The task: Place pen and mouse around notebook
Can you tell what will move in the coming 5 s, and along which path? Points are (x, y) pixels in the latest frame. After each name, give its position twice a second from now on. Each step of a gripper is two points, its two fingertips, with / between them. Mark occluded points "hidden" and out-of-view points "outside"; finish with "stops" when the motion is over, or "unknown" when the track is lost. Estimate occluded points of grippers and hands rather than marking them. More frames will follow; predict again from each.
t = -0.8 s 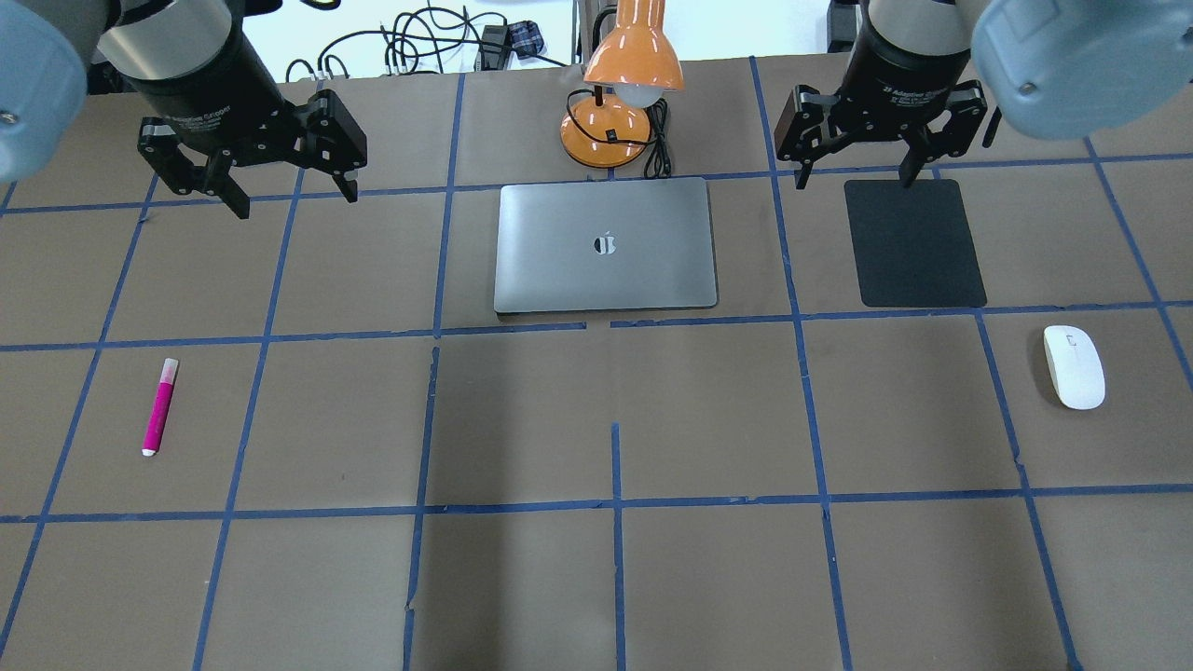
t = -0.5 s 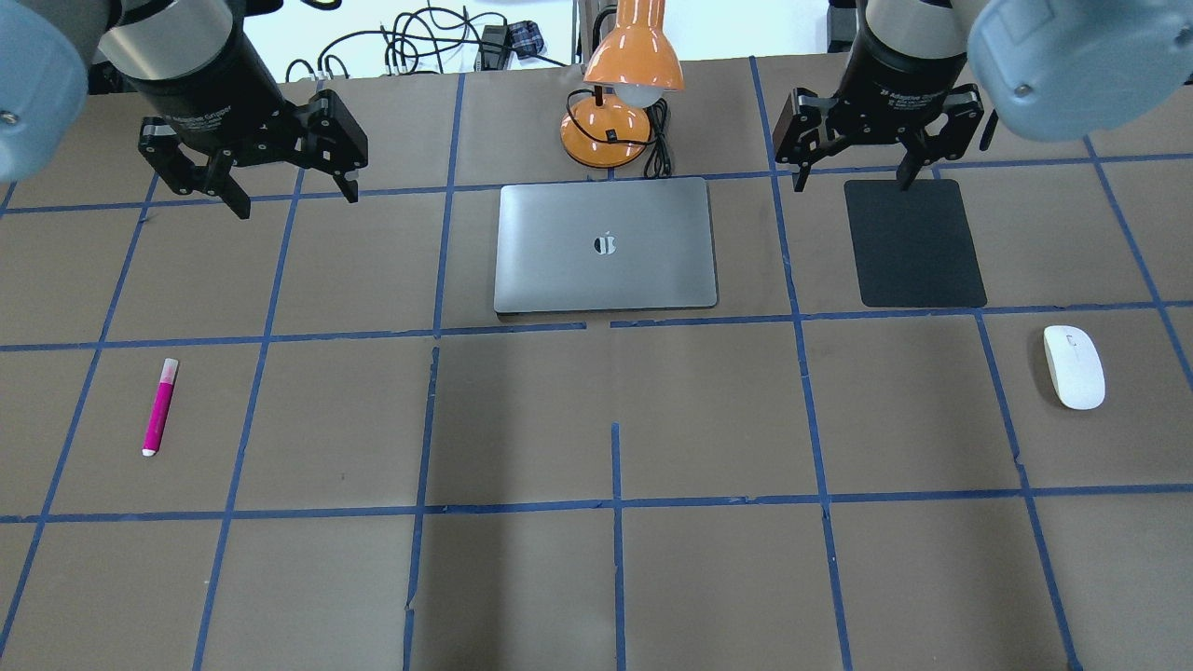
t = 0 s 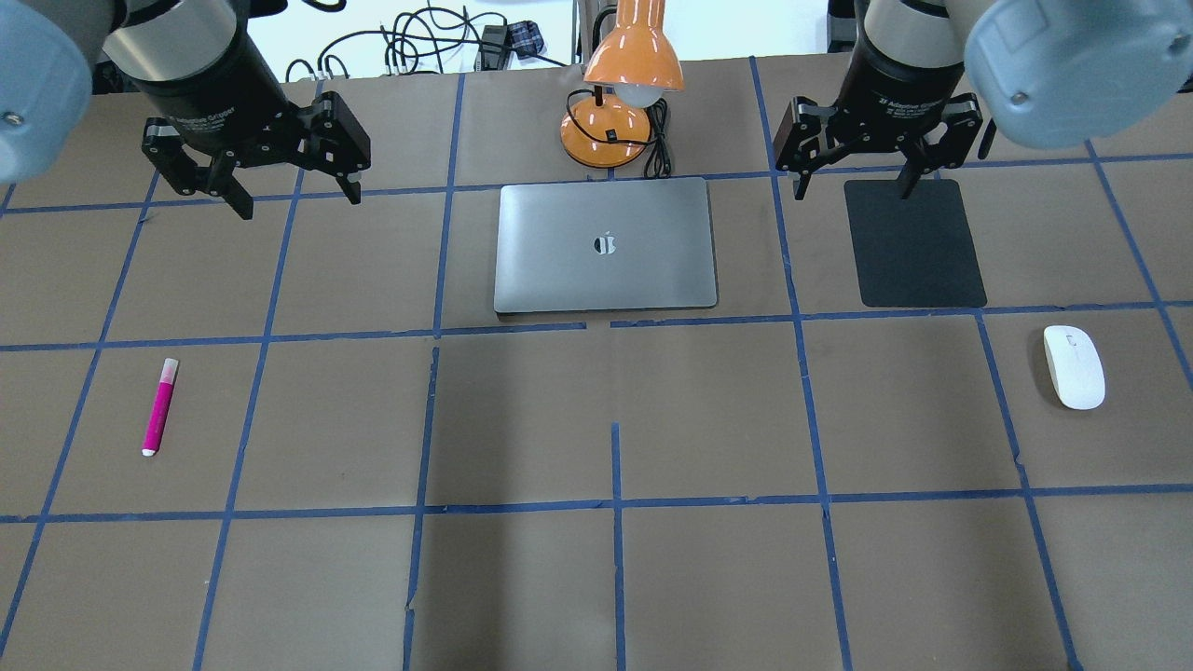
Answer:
pink marker pen: (160, 406) (160, 406) (160, 406) (160, 406) (160, 406) (161, 406) (163, 398) (166, 390) (280, 368) (405, 343) (505, 345)
white computer mouse: (1074, 367) (1074, 367) (1074, 367) (1074, 367) (1074, 367) (1074, 367) (1080, 367) (1086, 367) (1030, 310) (968, 247) (927, 219)
robot's left gripper: (256, 212)/(354, 197) (254, 216)/(352, 203) (167, 244)/(258, 237) (85, 341)/(158, 339) (122, 405)/(186, 404) (130, 416)/(188, 414) (154, 416)/(166, 415) (159, 404)/(172, 401) (263, 334)/(275, 326) (427, 331)/(435, 321) (542, 374)/(545, 363)
robot's right gripper: (801, 192)/(896, 192) (839, 200)/(929, 200) (928, 228)/(1009, 225) (992, 278)/(1067, 272) (1044, 331)/(1119, 328) (1038, 357)/(1109, 352) (1034, 367)/(1099, 361) (1055, 368)/(1103, 366) (1049, 295)/(1097, 292) (940, 215)/(984, 213) (890, 225)/(932, 224)

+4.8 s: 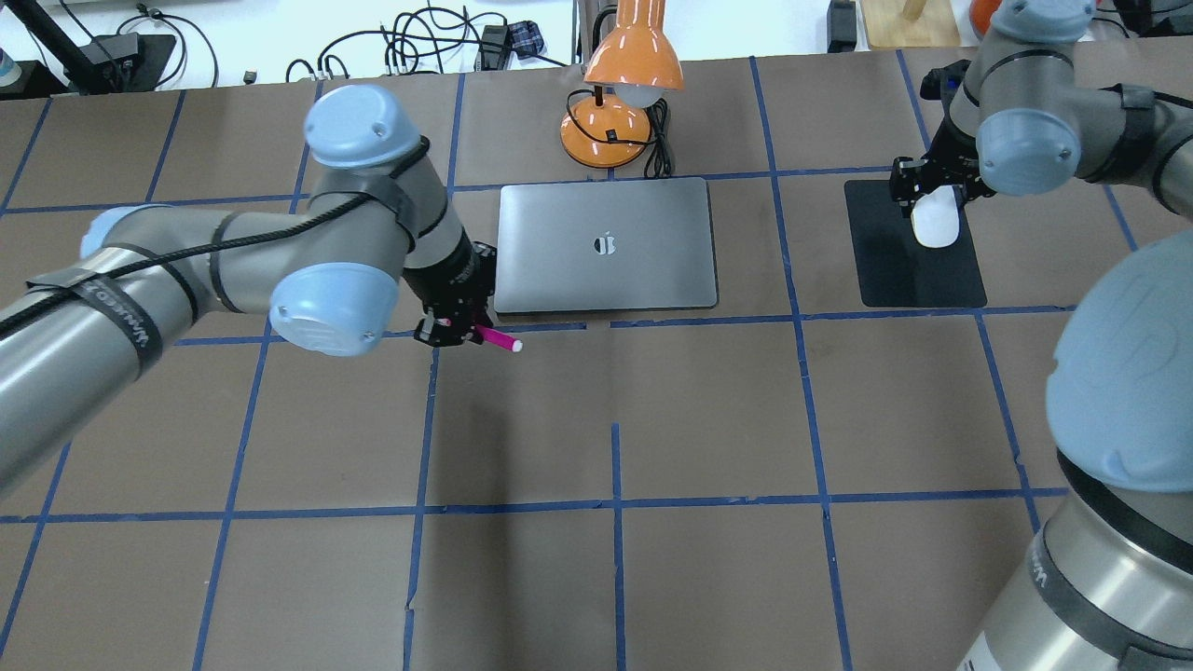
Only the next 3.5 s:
pink marker pen: (474, 330) (542, 364) (605, 396) (610, 403) stops
white computer mouse: (934, 213) (919, 227) (906, 240) stops
robot's left gripper: (502, 350)/(508, 339) (581, 397)/(583, 386) (609, 402)/(610, 391) (617, 408)/(620, 392) (583, 391)/(610, 333) (479, 321)/(550, 289) (317, 258)/(407, 244) (262, 256)/(356, 241)
robot's right gripper: (901, 214)/(944, 213) (884, 238)/(926, 238) (878, 230)/(937, 229) (874, 183)/(947, 180) (857, 173)/(954, 168) (840, 173)/(941, 170) (827, 160)/(927, 161) (833, 161)/(934, 161)

